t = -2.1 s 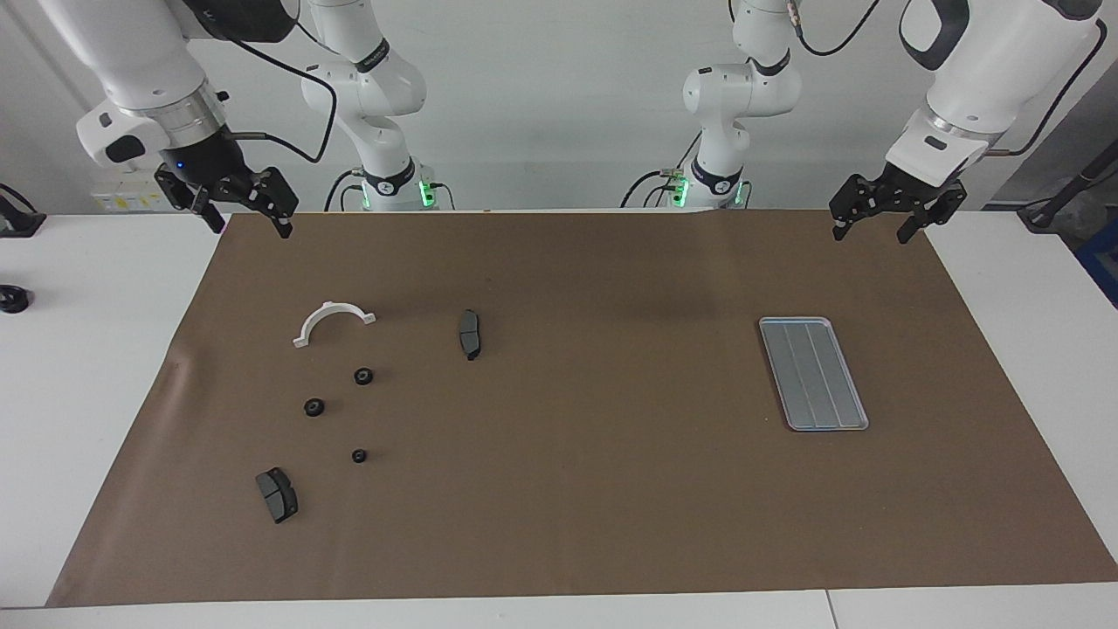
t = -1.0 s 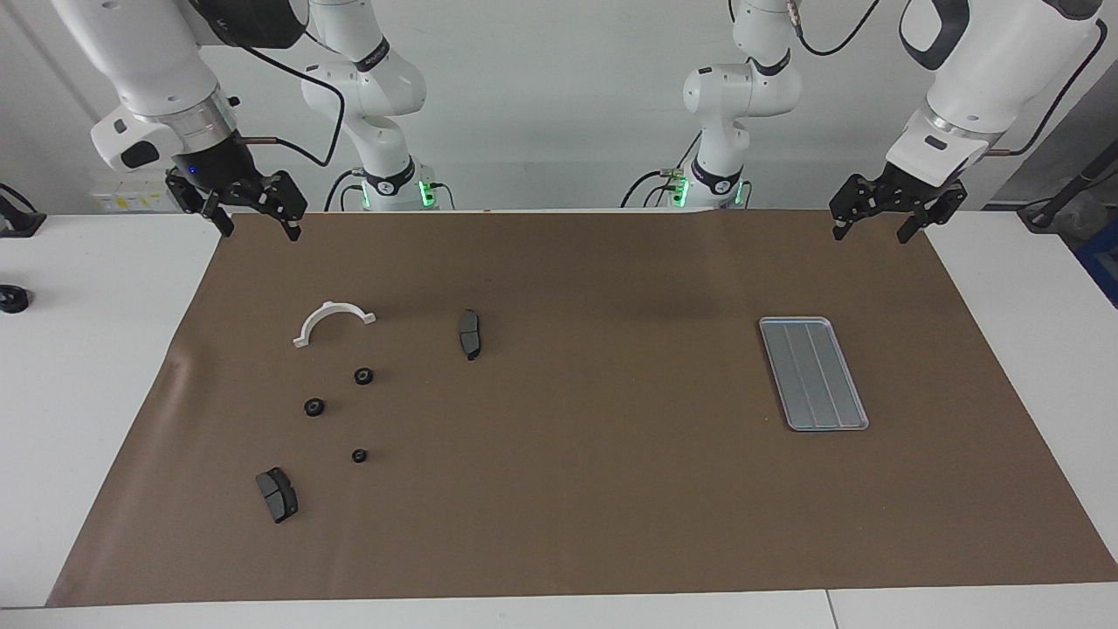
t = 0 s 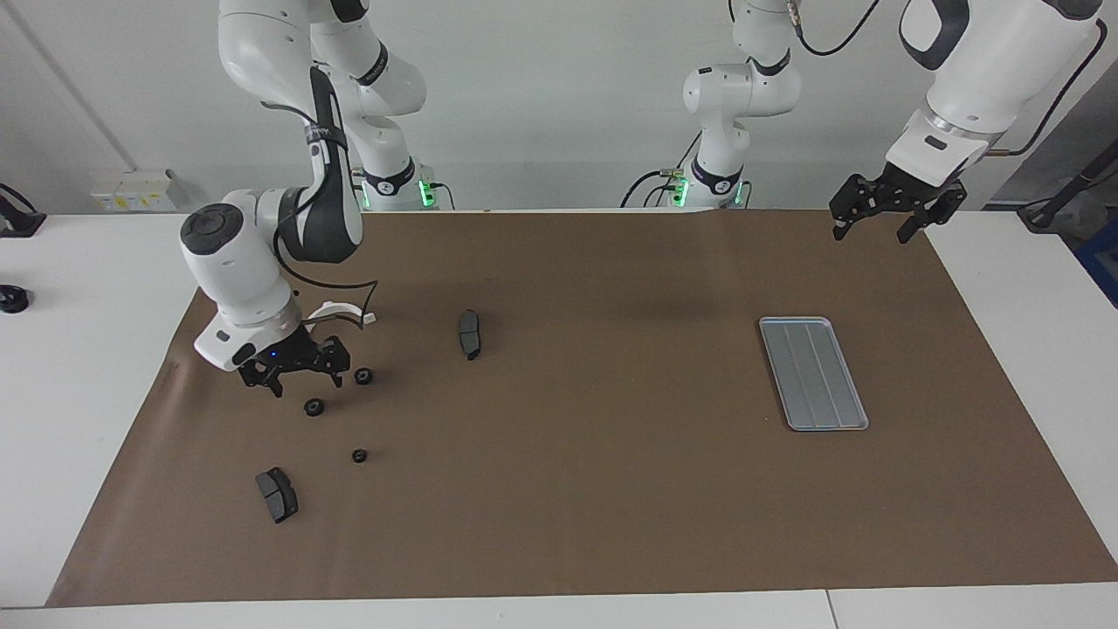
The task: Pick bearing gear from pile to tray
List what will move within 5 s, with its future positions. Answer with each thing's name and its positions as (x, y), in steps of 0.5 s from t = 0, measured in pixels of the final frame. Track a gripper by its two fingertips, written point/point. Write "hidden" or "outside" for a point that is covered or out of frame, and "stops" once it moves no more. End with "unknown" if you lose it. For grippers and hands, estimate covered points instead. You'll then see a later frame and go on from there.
black bearing gear: (314, 407) (314, 407) (314, 407) (314, 407) (317, 407) (340, 397) (424, 366) (545, 339) (582, 344) (594, 349) (599, 351)
robot's left gripper: (838, 236)/(898, 238) (838, 236)/(898, 238) (838, 236)/(898, 238) (838, 236)/(898, 238) (838, 236)/(898, 238) (838, 236)/(898, 238) (838, 236)/(898, 238) (838, 236)/(898, 238) (838, 236)/(898, 238) (837, 235)/(897, 238) (793, 251)/(852, 255)
robot's right gripper: (289, 397)/(342, 387) (279, 405)/(330, 393) (294, 407)/(328, 399) (297, 411)/(326, 404) (304, 411)/(324, 407) (317, 407)/(337, 404) (429, 366)/(449, 366) (542, 336)/(560, 337) (589, 348)/(606, 349) (584, 349)/(617, 351) (494, 354)/(546, 359)

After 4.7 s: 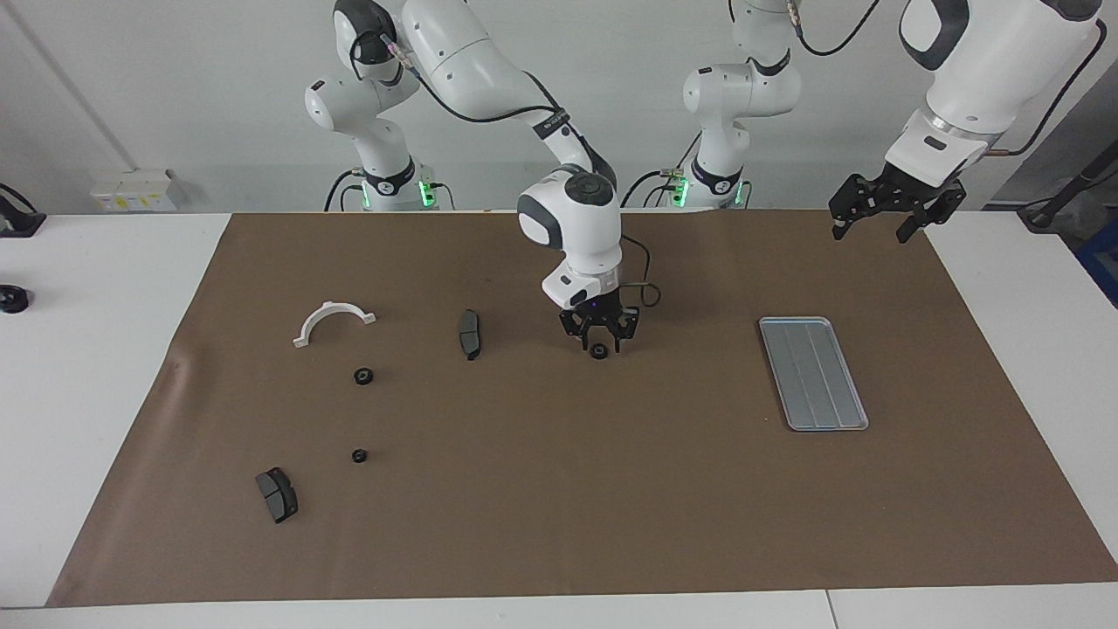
black bearing gear: (599, 351) (599, 351) (599, 351) (599, 351) (599, 351) (599, 351) (599, 351) (606, 350) (711, 366) (793, 377) (798, 376)
black bearing gear: (363, 376) (363, 376) (363, 376) (363, 376) (363, 376) (365, 376) (367, 377) (383, 366) (502, 354) (594, 349) (593, 358)
robot's left gripper: (835, 235)/(895, 238) (742, 264)/(800, 267) (641, 304)/(693, 305) (611, 331)/(660, 332) (581, 354)/(627, 354) (580, 357)/(623, 357) (588, 355)/(605, 354) (611, 358)/(627, 356) (731, 381)/(748, 377) (797, 382)/(813, 377) (803, 377)/(819, 372)
robot's right gripper: (569, 349)/(614, 353) (444, 358)/(497, 361) (349, 383)/(401, 376) (337, 381)/(386, 372) (352, 380)/(380, 374) (359, 379)/(376, 376) (360, 380)/(378, 377) (397, 365)/(417, 363) (510, 345)/(528, 345) (587, 358)/(605, 359) (571, 362)/(606, 364)

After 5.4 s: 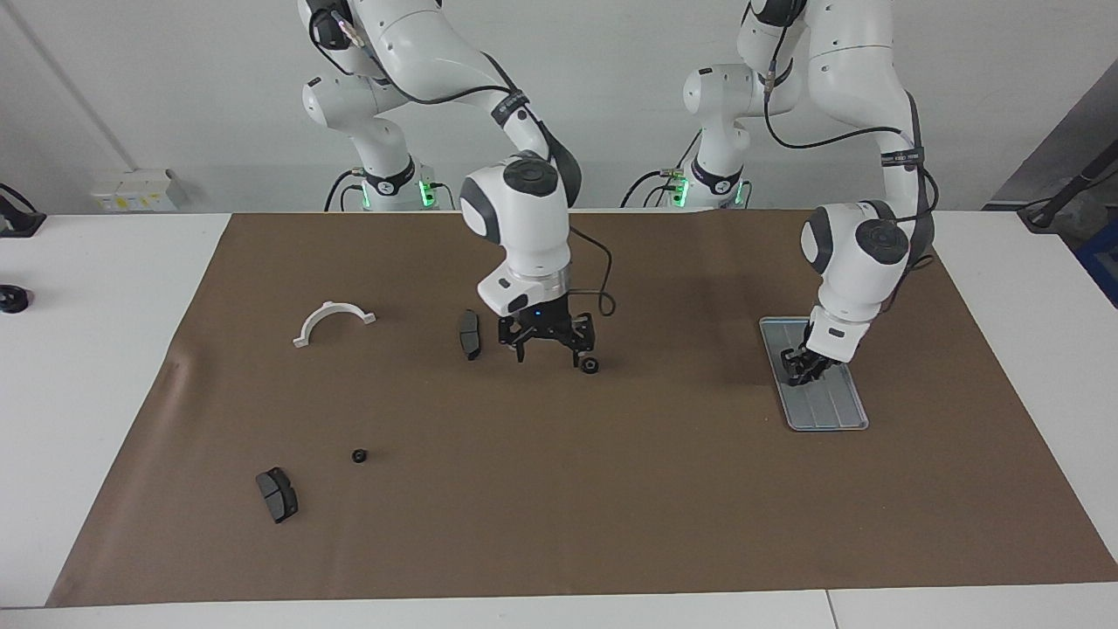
black bearing gear: (590, 365) (590, 365) (590, 365) (590, 365) (590, 365) (592, 365) (607, 364) (678, 357) (745, 355) (816, 360) (821, 353)
small black bearing gear: (360, 456) (360, 456) (360, 456) (360, 456) (360, 456) (361, 456) (376, 447) (456, 398) (537, 368) (585, 362) (587, 365)
robot's left gripper: (793, 382)/(813, 376) (771, 368)/(818, 360) (660, 353)/(708, 348) (589, 360)/(635, 356) (566, 367)/(606, 366) (572, 367)/(602, 365) (590, 368)/(607, 367) (676, 360)/(693, 357) (783, 367)/(800, 363) (815, 363)/(831, 358) (817, 356)/(832, 352)
robot's right gripper: (514, 363)/(565, 367) (369, 418)/(425, 414) (329, 448)/(383, 442) (344, 452)/(371, 449) (343, 454)/(368, 451) (351, 453)/(369, 452) (359, 451)/(372, 449) (460, 390)/(474, 390) (575, 357)/(587, 358) (579, 359)/(595, 360) (488, 379)/(540, 384)

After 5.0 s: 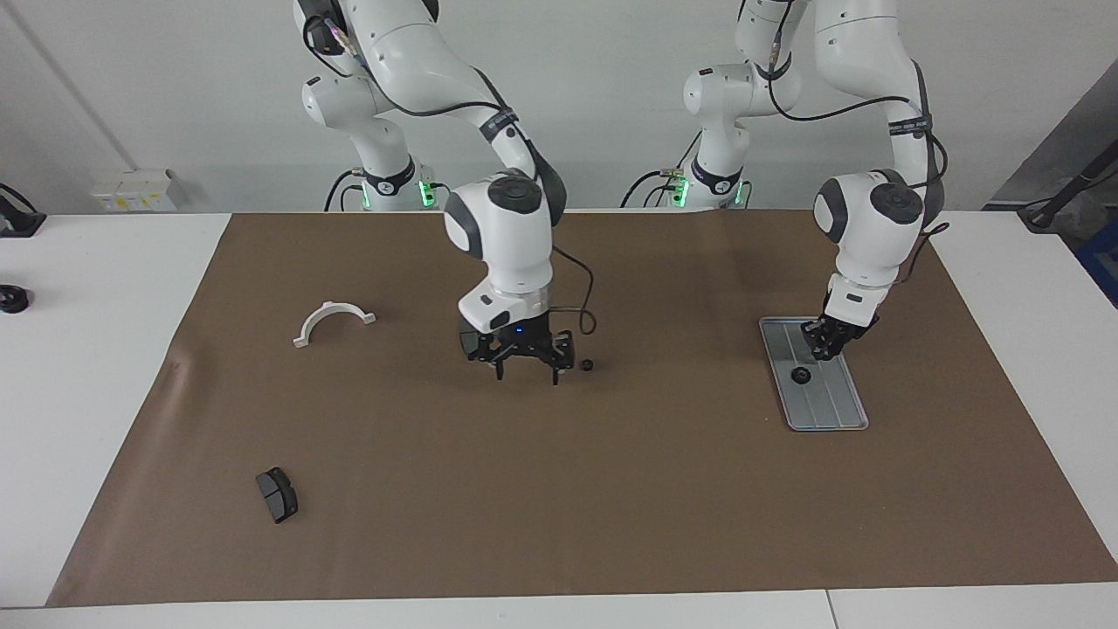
small black bearing gear: (587, 365) (587, 365) (587, 365) (587, 365) (587, 365) (587, 365) (587, 365) (587, 365) (597, 366) (651, 373) (750, 383)
robot's left gripper: (817, 357)/(832, 353) (803, 355)/(838, 346) (761, 344)/(810, 338) (671, 338)/(720, 336) (594, 358)/(640, 356) (573, 368)/(612, 368) (569, 369)/(607, 369) (573, 370)/(603, 370) (583, 371)/(595, 371) (661, 380)/(672, 378) (778, 391)/(790, 390)
robot's right gripper: (501, 378)/(552, 382) (352, 364)/(410, 370) (268, 293)/(330, 299) (236, 231)/(299, 236) (251, 228)/(312, 231) stops

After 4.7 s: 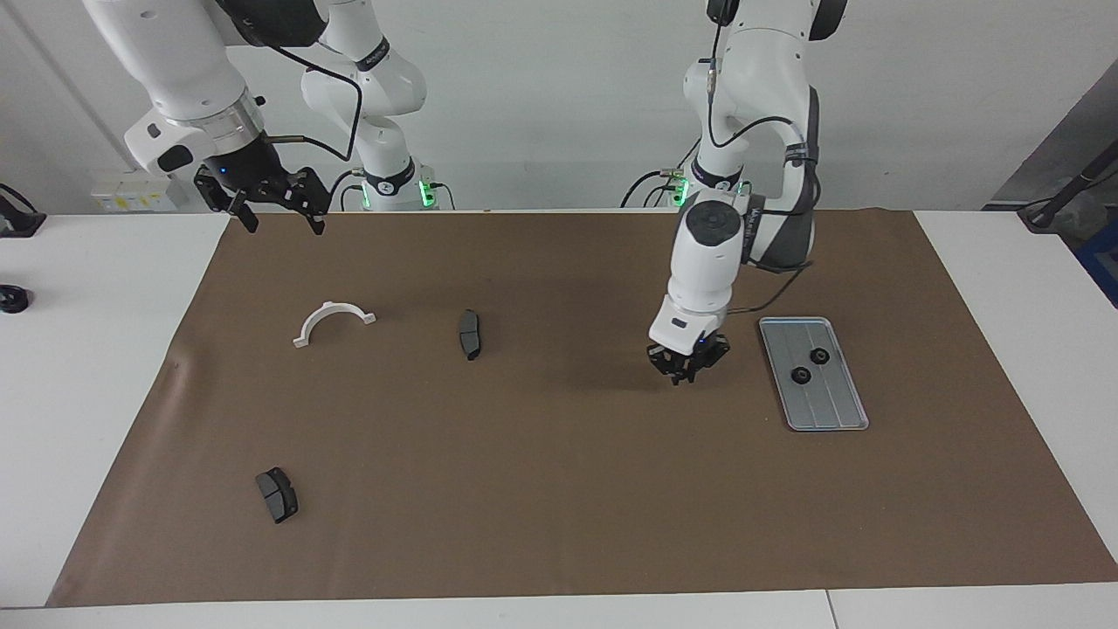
small black bearing gear: (681, 377) (786, 387) (815, 398) stops
robot's left gripper: (710, 383)/(722, 381) (800, 399)/(812, 397) (808, 403)/(820, 402) (807, 408)/(830, 407) (805, 401)/(855, 399) (818, 369)/(872, 368) (823, 329)/(882, 329) (817, 256)/(875, 258) (826, 231)/(887, 235) (818, 225)/(879, 230) (815, 226)/(875, 230)

